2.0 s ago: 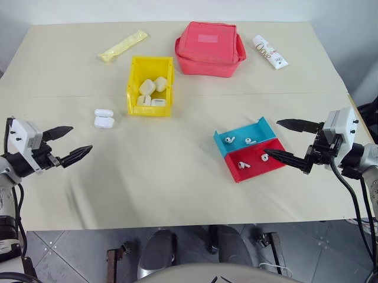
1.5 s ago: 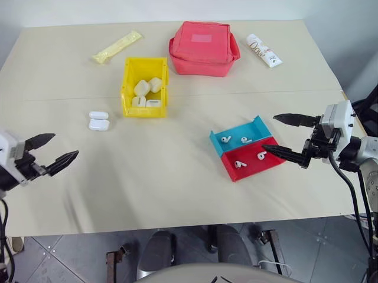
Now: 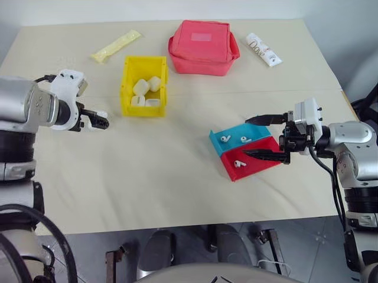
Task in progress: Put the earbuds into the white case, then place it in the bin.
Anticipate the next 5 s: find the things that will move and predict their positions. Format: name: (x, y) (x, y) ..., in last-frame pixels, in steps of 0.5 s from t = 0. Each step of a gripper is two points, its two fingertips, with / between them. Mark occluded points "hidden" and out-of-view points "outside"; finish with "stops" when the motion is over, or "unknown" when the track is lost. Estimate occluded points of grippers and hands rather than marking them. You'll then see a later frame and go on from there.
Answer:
white earbud charging case: (98, 120) (101, 119) (102, 119) (104, 119) (105, 118) (108, 113) (156, 102) (196, 134) (210, 153) (211, 155) (209, 154)
white earbud: (262, 154) (263, 155) (265, 156) (266, 156) (265, 156) (265, 156) (267, 157) (269, 157) stops
white earbud: (225, 139) (227, 139) (228, 139) (229, 139) (229, 139) (229, 139) (231, 139) (233, 140) stops
red and blue tray: (247, 148) (249, 148) (250, 148) (250, 149) (250, 149) (250, 149) (252, 149) (255, 150) stops
left gripper: (96, 119)/(109, 124) (96, 114)/(109, 121) (97, 118)/(114, 125) (99, 119)/(117, 124) (99, 119)/(116, 124) (103, 114)/(119, 120) (153, 97)/(168, 117) (197, 124)/(202, 153) (214, 141)/(217, 172) stops
right gripper: (245, 121)/(243, 152) (243, 122)/(241, 153) (244, 125)/(241, 155) (244, 125)/(243, 156) (245, 125)/(243, 156) (255, 119)/(249, 151) (262, 120)/(252, 152) (265, 139)/(250, 168) (282, 147)/(265, 176) (297, 167)/(280, 195) (288, 154)/(278, 183)

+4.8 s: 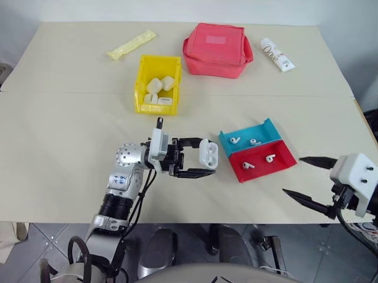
white earbud charging case: (209, 154) (209, 154) (209, 156) (209, 156) (209, 156) (210, 157) (211, 157) (214, 153) (215, 148) stops
white earbud: (270, 158) (270, 158) (268, 156) (268, 156) (268, 156) (267, 156) (255, 145) (228, 131) (221, 132) (218, 134) (220, 140)
left gripper: (213, 143)/(216, 172) (213, 143)/(217, 171) (211, 144)/(217, 173) (211, 144)/(218, 172) (211, 144)/(218, 172) (212, 145)/(219, 173) (214, 145)/(219, 173) (217, 141)/(222, 170) (217, 137)/(223, 166) stops
right gripper: (299, 159)/(282, 189) (272, 147)/(272, 175) (266, 148)/(270, 169) (264, 148)/(269, 166) (262, 147)/(267, 164) (262, 149)/(265, 160) (250, 141)/(251, 149) (225, 125)/(223, 136) (219, 125)/(217, 136) (215, 128)/(214, 139) (218, 133)/(217, 145)

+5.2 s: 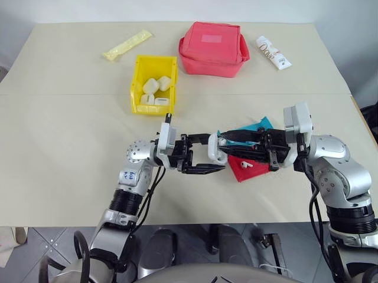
white earbud charging case: (217, 149) (206, 144) (192, 137) (183, 133) (183, 136) (183, 139) (183, 139) (183, 140) (183, 139) (183, 136) (183, 134)
white earbud: (221, 142) (209, 137) (195, 131) (185, 127) (185, 130) (185, 133) (185, 133) (184, 134) (185, 133) (185, 129) (185, 128)
white earbud: (232, 140) (233, 139) (233, 140) (234, 140) (232, 139) (231, 139) (229, 137) (226, 135) stops
left gripper: (220, 139)/(226, 167) (207, 134)/(214, 161) (192, 128)/(201, 153) (182, 124)/(193, 148) (182, 128)/(194, 151) (182, 130)/(194, 153) (182, 130)/(194, 153) (182, 131)/(194, 154) (182, 130)/(194, 153) (182, 126)/(195, 150) (182, 125)/(195, 149)
right gripper: (219, 135)/(218, 147) (256, 140)/(249, 161) (302, 153)/(287, 176) (316, 150)/(300, 174) (271, 131)/(264, 151) (236, 121)/(236, 136) (231, 123)/(231, 137) (226, 124)/(226, 138) (224, 127)/(225, 140) (224, 129)/(225, 143) (226, 131)/(226, 145)

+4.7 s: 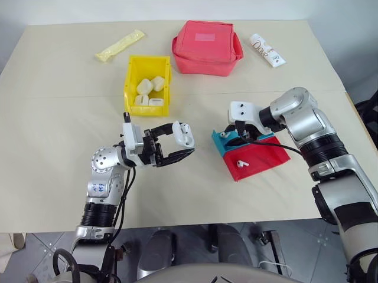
white earbud charging case: (183, 134) (183, 134) (182, 133) (182, 132) (182, 132) (182, 132) (183, 132) (183, 131) (184, 132) (192, 136) (203, 137)
white earbud: (185, 129) (185, 127) (185, 126) (184, 126) (184, 126) (184, 125) (185, 125) (185, 125) (186, 126) (195, 130) (206, 130)
white earbud: (224, 134) (226, 136) (227, 137) (227, 136) (227, 136) hidden hidden hidden hidden (224, 117) (211, 125)
left gripper: (182, 126)/(195, 149) (182, 125)/(194, 148) (181, 124)/(194, 147) (181, 124)/(194, 147) (181, 123)/(194, 146) (182, 123)/(194, 146) (182, 123)/(194, 146) (182, 123)/(194, 146) (183, 124)/(195, 147) (193, 127)/(203, 151) (204, 127)/(212, 152)
right gripper: (224, 131)/(226, 145) (226, 131)/(227, 145) (228, 131)/(228, 145) (224, 131)/(224, 144) (224, 131)/(224, 143) (224, 131)/(223, 142) (224, 134)/(222, 142) (225, 135)/(223, 141) (225, 131)/(224, 136) (223, 114)/(221, 120) (211, 122)/(209, 127)

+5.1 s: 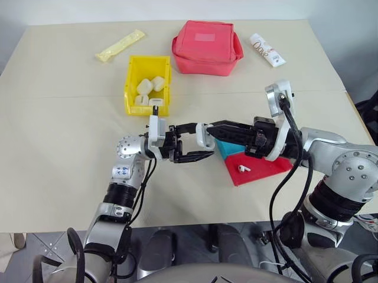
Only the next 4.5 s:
white earbud charging case: (205, 137) (206, 136) (209, 138) (209, 141) (206, 140) (206, 139) (208, 136) (209, 132) (203, 114) (188, 85)
white earbud: (208, 127) (209, 135) (211, 140) (211, 144) (212, 144) (210, 144) hidden hidden hidden hidden
red and blue tray: (253, 154) (254, 154) (255, 154) (258, 155) (258, 155) (258, 155) (258, 155) (258, 154) (259, 155) (262, 155)
left gripper: (207, 127)/(214, 153) (209, 126)/(216, 152) (211, 129)/(219, 154) (210, 133)/(217, 159) (208, 131)/(215, 157) (207, 130)/(214, 156) (210, 126)/(213, 151) (210, 121)/(212, 145) (202, 104)/(208, 127) (183, 78)/(196, 96)
right gripper: (209, 124)/(206, 130) (209, 132)/(206, 137) (211, 137)/(208, 142) (210, 141)/(207, 147) (214, 139)/(210, 149) (227, 142)/(221, 152) (210, 136)/(206, 142) (214, 131)/(212, 135) (251, 124)/(247, 135) (277, 114)/(269, 140)

